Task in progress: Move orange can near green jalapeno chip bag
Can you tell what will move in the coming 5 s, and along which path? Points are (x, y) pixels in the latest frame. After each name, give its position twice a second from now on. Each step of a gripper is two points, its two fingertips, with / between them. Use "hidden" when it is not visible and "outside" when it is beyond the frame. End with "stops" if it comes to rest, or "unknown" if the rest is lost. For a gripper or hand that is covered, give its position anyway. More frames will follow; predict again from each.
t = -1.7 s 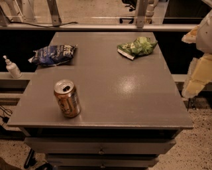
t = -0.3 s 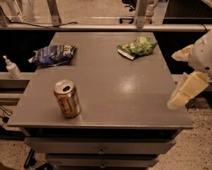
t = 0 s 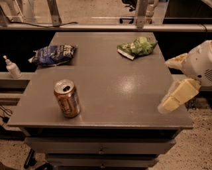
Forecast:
orange soda can: (68, 99) (68, 99) (68, 99) (68, 99) (68, 99) (68, 99) (68, 99) (68, 99) (68, 99) (69, 94) (77, 91)
robot gripper with yellow fingers: (160, 111)/(166, 63) (142, 114)/(151, 68) (128, 114)/(139, 69) (116, 114)/(128, 69) (103, 111)/(116, 68) (89, 110)/(104, 68) (77, 114)/(92, 70) (65, 118)/(81, 74) (56, 116)/(72, 78) (61, 102)/(70, 83) (69, 99)/(77, 81)

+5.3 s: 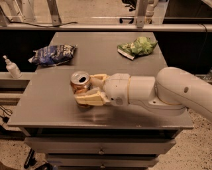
orange soda can: (82, 90) (102, 80) (111, 75) (116, 72) (126, 65) (137, 58) (146, 52) (149, 49) (151, 48) (152, 48) (153, 48)
robot gripper with yellow fingers: (76, 97)/(83, 79) (95, 88)/(103, 70) (104, 84)/(112, 65) (109, 80)/(117, 62) (120, 72)/(128, 55) (131, 65)/(139, 49) (139, 56)/(147, 44) (142, 53)/(151, 43) (144, 52)/(152, 43) (145, 52)/(154, 43) (145, 52)/(155, 44)

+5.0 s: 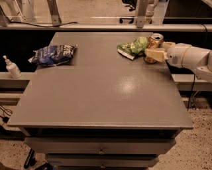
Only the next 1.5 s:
robot gripper with yellow fingers: (145, 52)/(155, 44) (146, 55)/(161, 43) (146, 59)/(167, 43) (146, 61)/(172, 42)

